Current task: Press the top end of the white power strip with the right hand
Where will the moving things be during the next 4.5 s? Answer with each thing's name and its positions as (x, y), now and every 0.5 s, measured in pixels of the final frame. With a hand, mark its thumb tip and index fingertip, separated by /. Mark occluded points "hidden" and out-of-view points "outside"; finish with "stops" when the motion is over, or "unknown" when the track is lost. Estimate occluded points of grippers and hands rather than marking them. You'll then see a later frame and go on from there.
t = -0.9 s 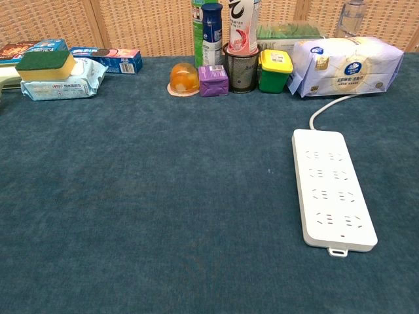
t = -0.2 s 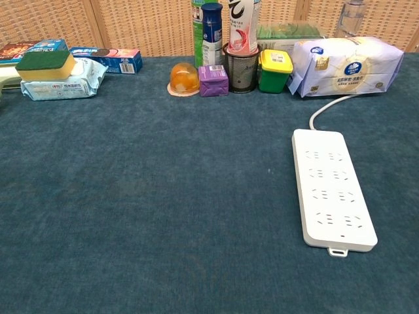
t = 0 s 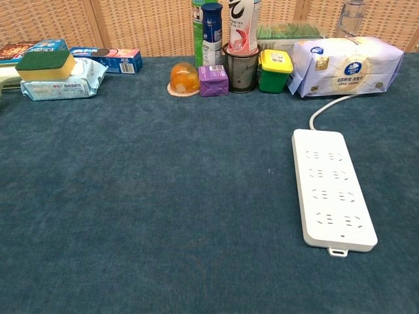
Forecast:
right robot hand: outside (376, 80)/(343, 76) (340, 109)/(316, 112) (329, 122)/(309, 126) (341, 135)/(321, 138) (337, 138)/(319, 142) (336, 139)/(318, 143) (336, 139)/(318, 144) (339, 126)/(319, 131) (371, 94)/(337, 65)

